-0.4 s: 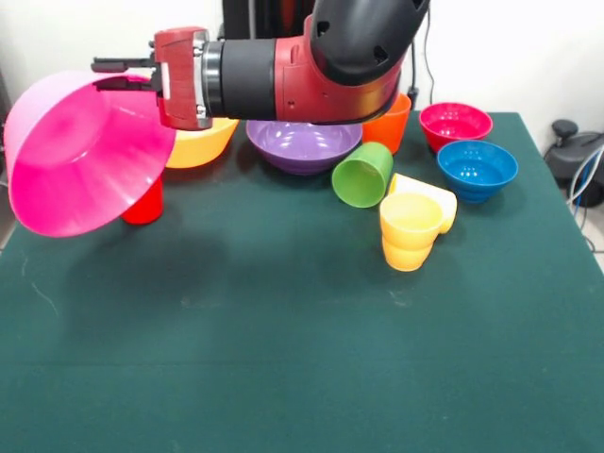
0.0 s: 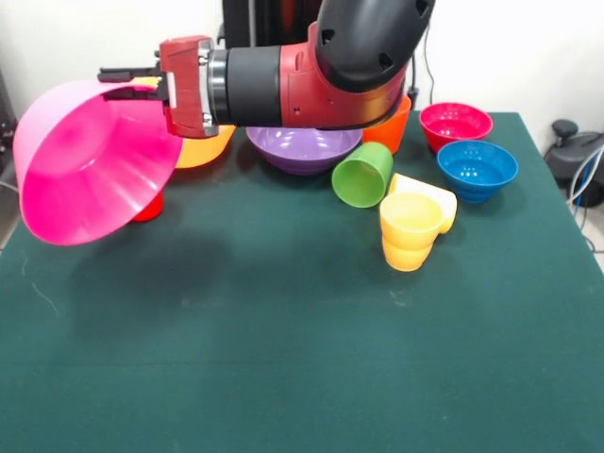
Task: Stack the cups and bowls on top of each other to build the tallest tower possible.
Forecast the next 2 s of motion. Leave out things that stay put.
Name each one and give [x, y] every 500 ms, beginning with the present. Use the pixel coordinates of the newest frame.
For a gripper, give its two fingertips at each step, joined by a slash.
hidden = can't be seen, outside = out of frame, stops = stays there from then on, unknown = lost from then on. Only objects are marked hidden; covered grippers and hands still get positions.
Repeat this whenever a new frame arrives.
large pink bowl: [95, 160] [103, 168] [109, 168] [116, 167] [121, 168]
gripper: [103, 88]/[103, 88] [111, 102]/[111, 102] [116, 114]/[116, 114] [126, 114]/[126, 114] [132, 116]/[132, 116]

